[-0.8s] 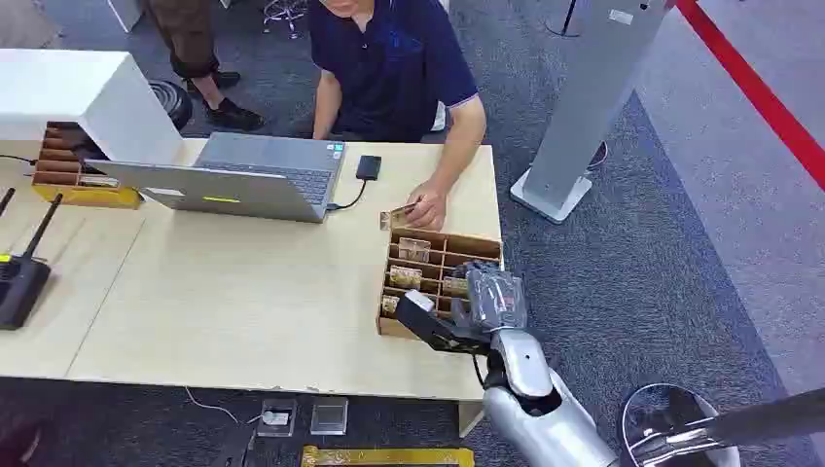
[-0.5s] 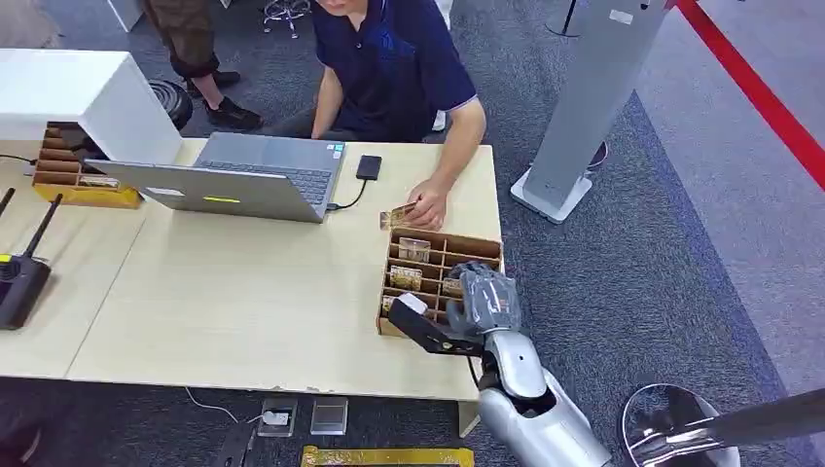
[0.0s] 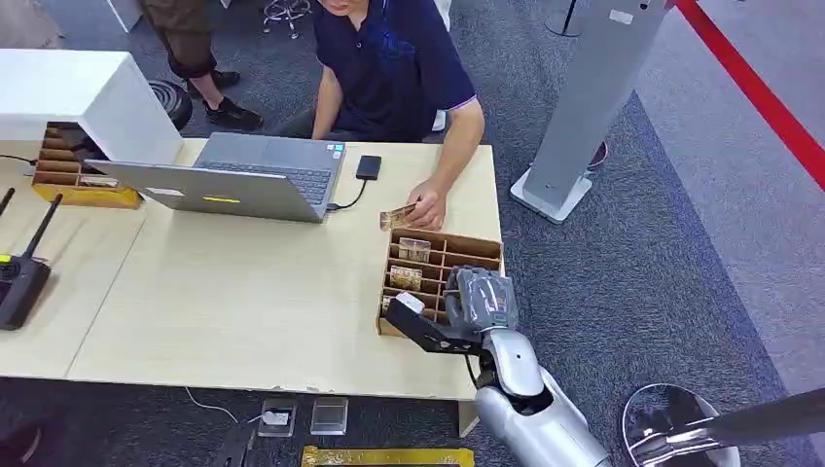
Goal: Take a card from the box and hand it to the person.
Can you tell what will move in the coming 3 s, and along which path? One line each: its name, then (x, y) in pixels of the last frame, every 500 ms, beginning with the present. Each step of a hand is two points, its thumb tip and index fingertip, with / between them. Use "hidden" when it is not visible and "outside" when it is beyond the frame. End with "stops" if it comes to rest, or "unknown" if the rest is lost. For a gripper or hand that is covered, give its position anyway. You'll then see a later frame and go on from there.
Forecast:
gold printed card: hidden hidden (491, 252) (501, 221) (493, 174) hidden (427, 204)
thin brownish card: (404, 210) (411, 210) (424, 209) (426, 204) hidden hidden hidden
five-fingered robot hand: (450, 295)/(450, 280) (451, 293)/(450, 280) (471, 273)/(469, 257) (498, 231)/(495, 213) (489, 184)/(486, 163) (461, 175)/(457, 153) (445, 183)/(437, 144)
human hand on the right: (407, 203)/(406, 217) (410, 203)/(407, 220) (419, 204)/(413, 219) (417, 200)/(411, 212) (435, 183)/(434, 198) (442, 181)/(441, 198) (432, 195)/(428, 210)
human hand on the left: outside outside outside outside outside (293, 110)/(285, 117) (294, 127)/(286, 138)

